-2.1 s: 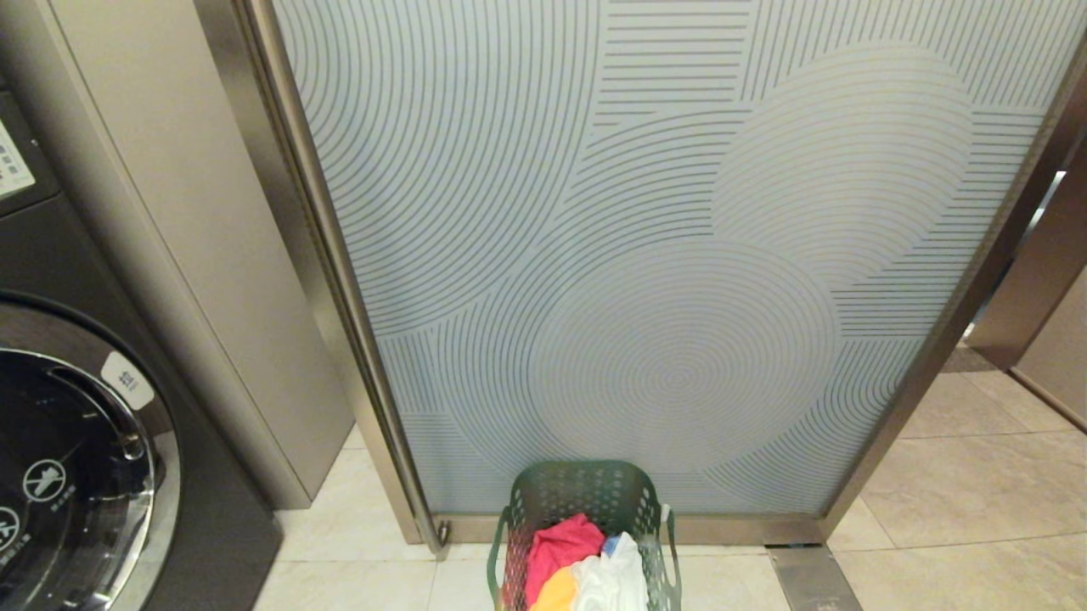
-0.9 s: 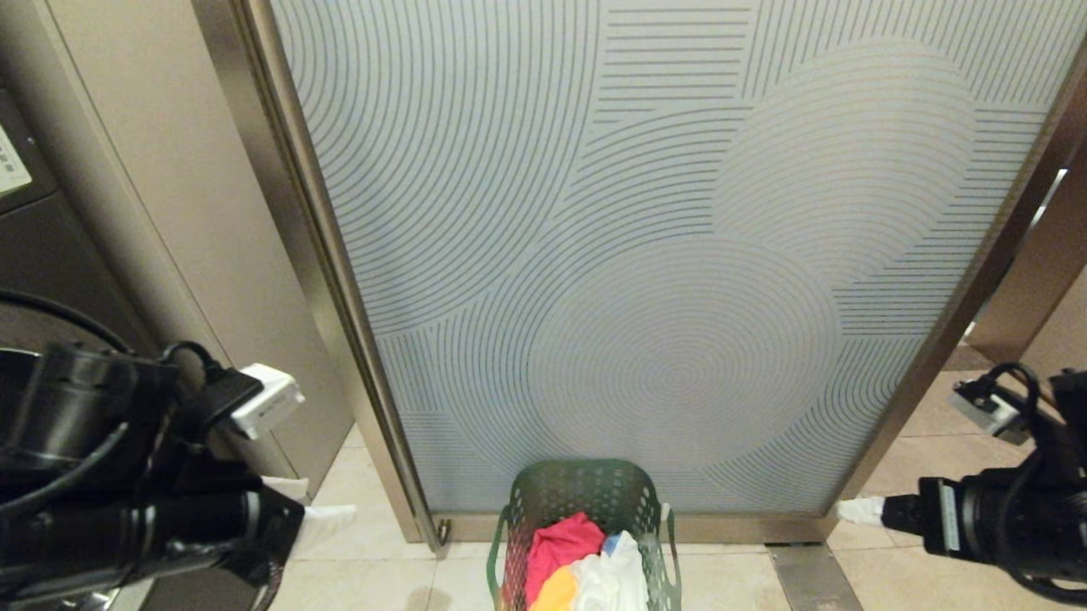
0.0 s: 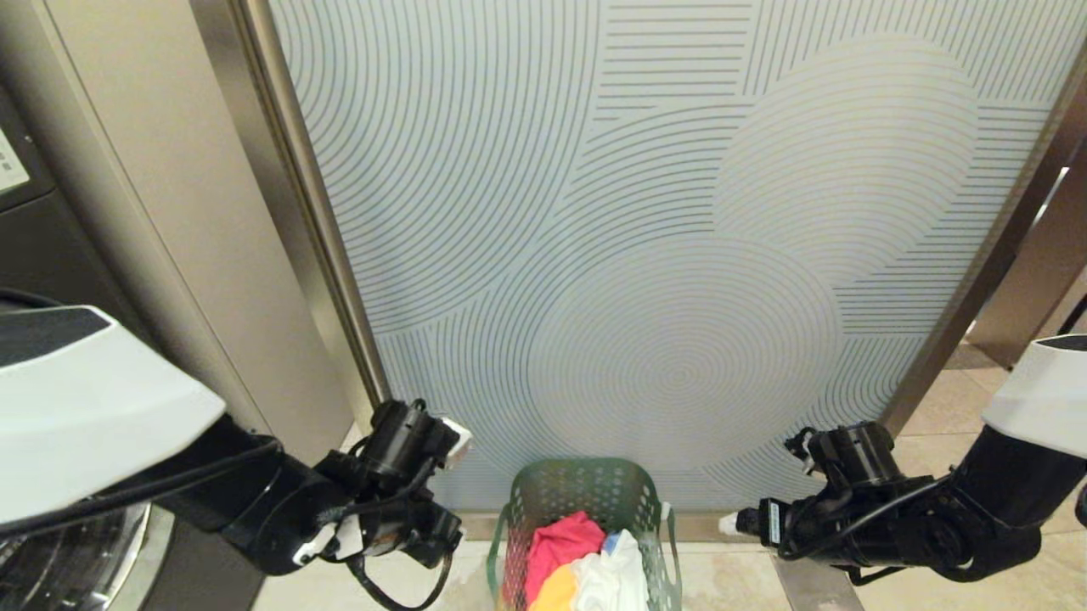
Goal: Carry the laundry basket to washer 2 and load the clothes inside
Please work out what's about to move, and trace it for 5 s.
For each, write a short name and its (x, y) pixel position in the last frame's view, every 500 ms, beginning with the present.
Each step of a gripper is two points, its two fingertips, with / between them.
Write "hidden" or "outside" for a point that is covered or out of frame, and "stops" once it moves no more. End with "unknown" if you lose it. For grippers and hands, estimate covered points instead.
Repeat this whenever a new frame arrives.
green laundry basket with clothes: (584, 557) (584, 557) (584, 557) (584, 557) (584, 557) (584, 556) (585, 549) (586, 537) (588, 527) (589, 521) (591, 515)
robot's left gripper: (401, 498)/(460, 538) (438, 519)/(497, 561) (472, 523)/(530, 565) (476, 526)/(534, 569) (491, 519)/(556, 554) (500, 517)/(567, 550) (497, 521)/(565, 556) (499, 504)/(566, 538) (480, 491)/(547, 521) (466, 489)/(532, 517) (448, 482)/(517, 506)
robot's right gripper: (722, 520)/(783, 540) (714, 515)/(777, 535) (715, 492)/(778, 514) (717, 497)/(779, 522) (720, 496)/(783, 521) (724, 502)/(788, 527) (723, 505)/(787, 530) (712, 487)/(771, 511) (703, 485)/(759, 503) (692, 482)/(744, 494) (684, 486)/(736, 496)

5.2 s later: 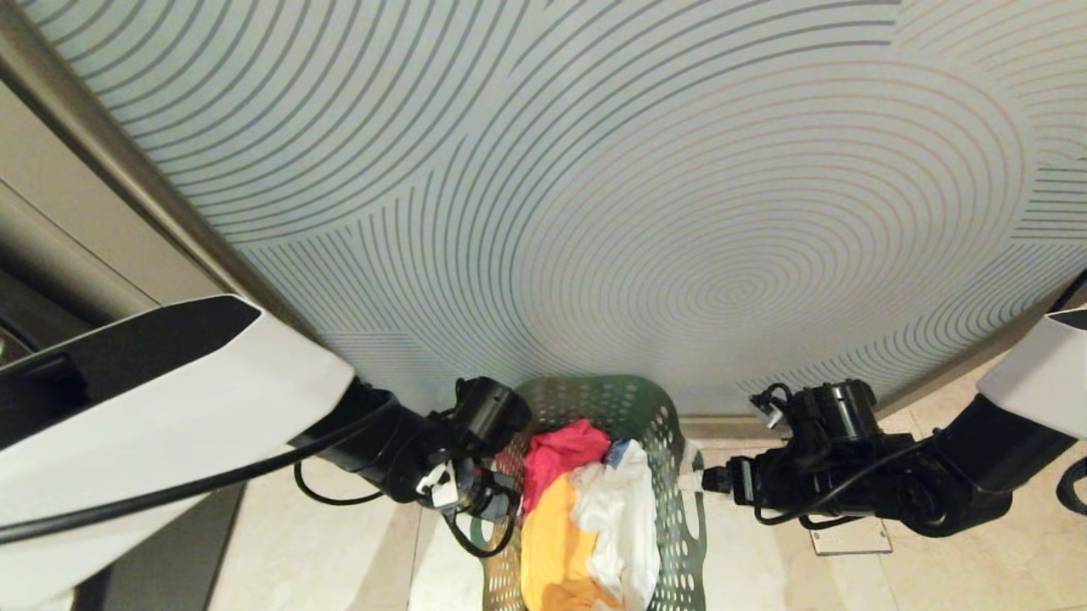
robot's left gripper: (444, 487)/(514, 510) (454, 503)/(526, 520) (460, 508)/(531, 527) (472, 516)/(543, 536) (486, 510)/(557, 526) (496, 508)/(566, 520) (499, 509)/(568, 517) (499, 520)/(570, 529) (502, 517)/(572, 524) (507, 514)/(578, 520) (523, 513)/(595, 508)
robot's right gripper: (678, 479)/(729, 489) (661, 455)/(707, 466) (652, 469)/(696, 481) (652, 471)/(695, 484) (647, 462)/(689, 475) (642, 461)/(684, 474) (639, 461)/(681, 474) (634, 436)/(674, 455) (633, 444)/(674, 466) (636, 454)/(677, 475) (636, 457)/(677, 477)

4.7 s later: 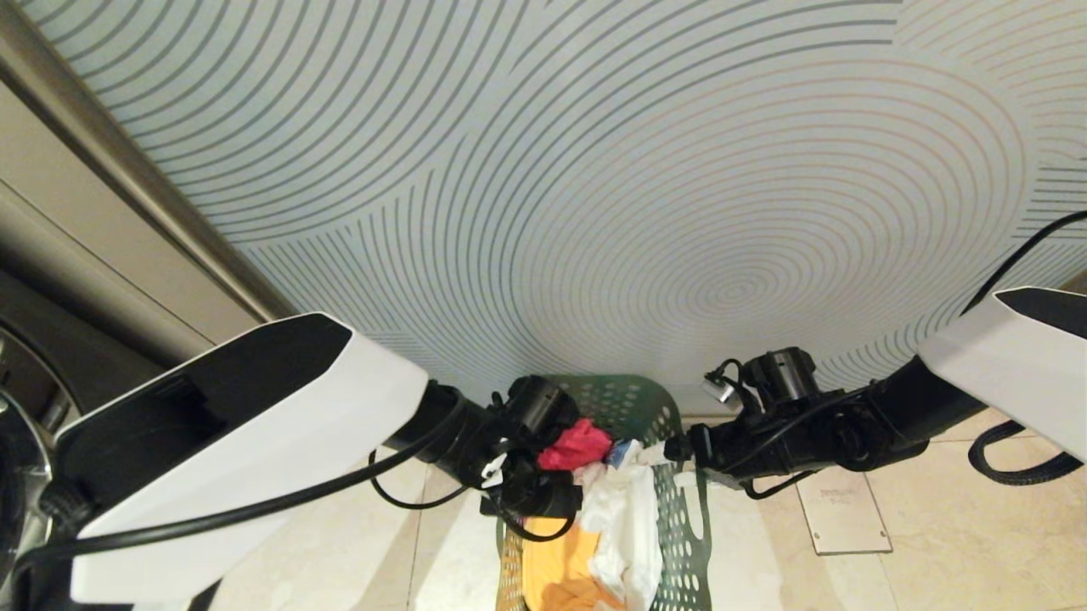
green laundry basket with clothes: (601, 513) (613, 513) (617, 512) (620, 511) (622, 507) (631, 501) (644, 506) (654, 522) (661, 529) stops
robot's left gripper: (514, 513)/(585, 516) (527, 513)/(600, 506) (530, 514)/(598, 509) (552, 514)/(571, 513) (556, 516)/(562, 516) (573, 514)/(580, 512) (589, 549)/(596, 547) (569, 578)/(577, 577) (566, 576)/(574, 574) (565, 596)/(573, 595) (572, 601)/(581, 601)
robot's right gripper: (636, 456)/(677, 475) (636, 460)/(677, 478) (637, 464)/(676, 481) (652, 472)/(664, 477) (656, 470)/(660, 471) (678, 466)/(681, 468) (713, 491)/(717, 492) (759, 550)/(763, 550) (766, 555)/(770, 555) (770, 561)/(774, 561) (771, 565)/(775, 565)

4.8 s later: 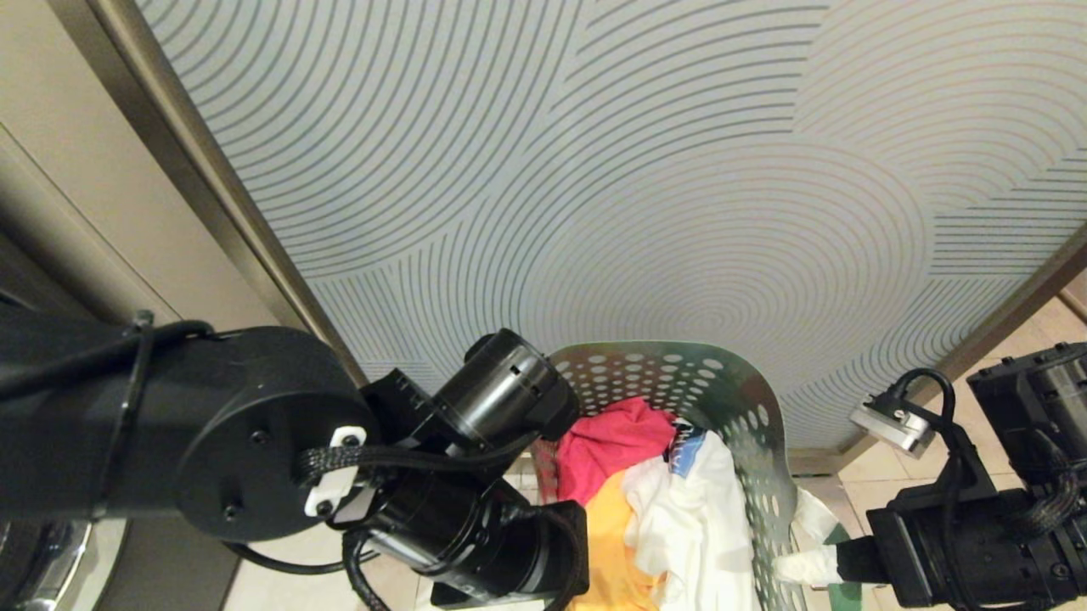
green laundry basket with clothes: (666, 535) (667, 538) (668, 541) (669, 545) (671, 549) (673, 552) (676, 554) (682, 556) (684, 559) (689, 561) (699, 569)
robot's left gripper: (570, 598)/(578, 598) (575, 608)/(583, 608) outside outside outside outside outside outside outside outside outside
robot's right gripper: (771, 562)/(775, 562) (771, 573)/(775, 573) (773, 580)/(777, 579) (775, 586)/(779, 585) (775, 589)/(779, 588) (777, 592)/(781, 591) (779, 593)/(784, 592) (788, 606)/(792, 605) outside/(793, 609) outside outside

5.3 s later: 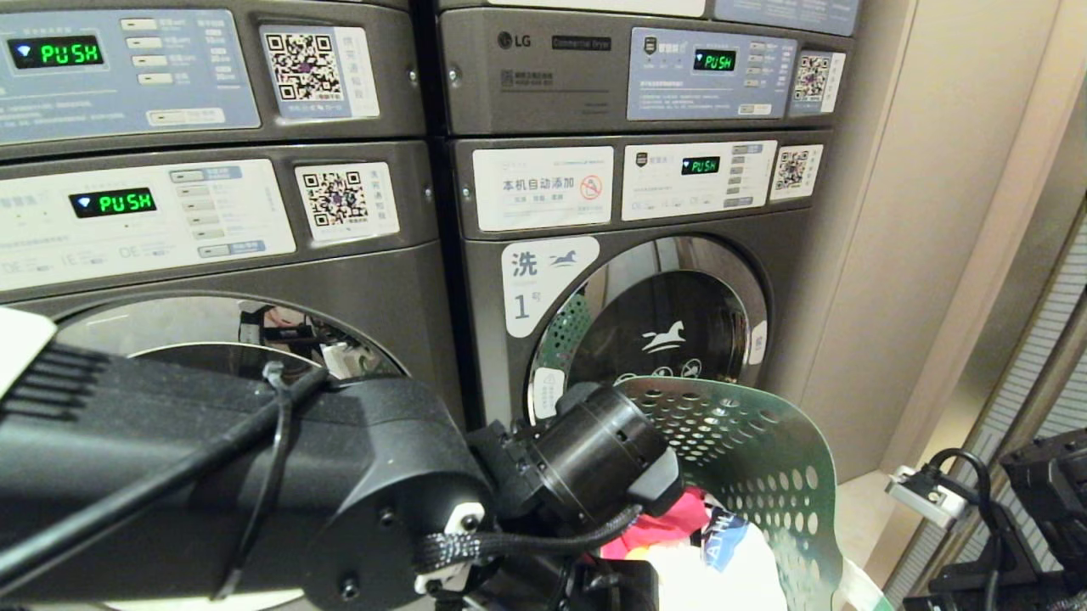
green laundry basket with clothes: (708, 577) (716, 579) (729, 583) (738, 580) (725, 565) (713, 542) (732, 536) (732, 532) (722, 529) (709, 527) (693, 524)
robot's left gripper: outside outside outside outside outside outside (709, 600)/(718, 601) (713, 585)/(721, 586) (683, 563)/(690, 564) (656, 552)/(663, 552) (604, 537)/(655, 547)
robot's right gripper: outside outside (842, 608)/(847, 607) (854, 599)/(860, 599) (840, 572)/(846, 572) (823, 548)/(829, 549) (833, 540)/(838, 541) (836, 528)/(842, 530) (806, 519)/(811, 520) (777, 518)/(782, 519) (758, 508)/(763, 508)

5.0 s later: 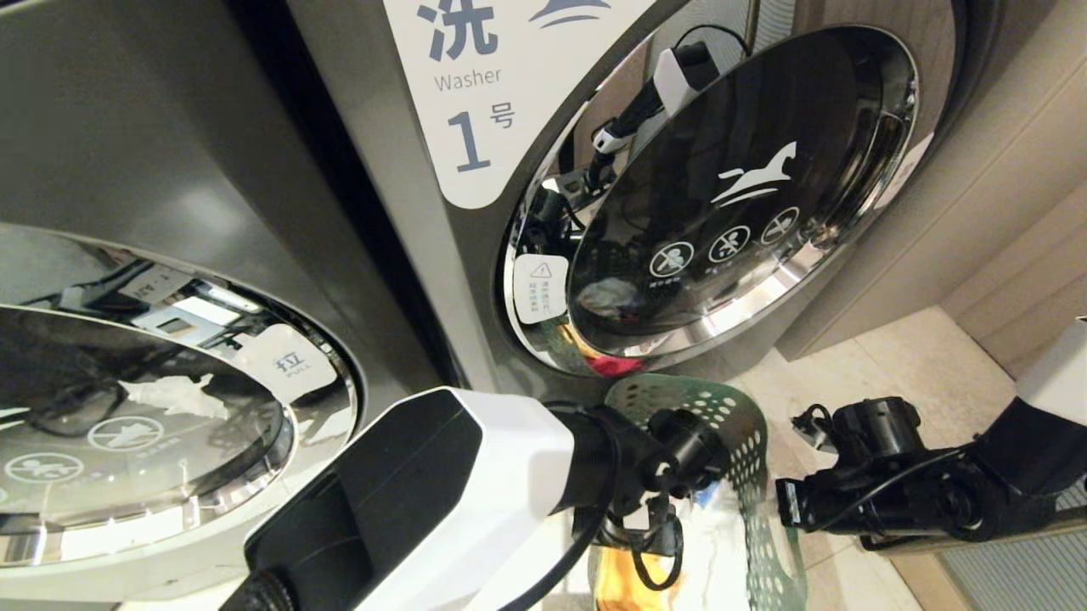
robot's left gripper: (604, 537)/(655, 547) (573, 504)/(642, 510) (559, 482)/(642, 476) (566, 480)/(657, 471) (569, 490)/(667, 474) (570, 495)/(672, 475) (567, 499)/(670, 478) (569, 504)/(673, 483) (518, 549)/(641, 534) (344, 564)/(490, 543) outside/(235, 559)
robot's right gripper: (758, 508)/(763, 508) (748, 498)/(753, 498) (745, 476)/(750, 475) (735, 478)/(740, 476) (730, 477)/(734, 476) (722, 463)/(726, 462) (718, 459)/(723, 458) (712, 475)/(741, 464) (729, 478)/(778, 459) (809, 521)/(882, 489) (930, 523)/(1040, 509)

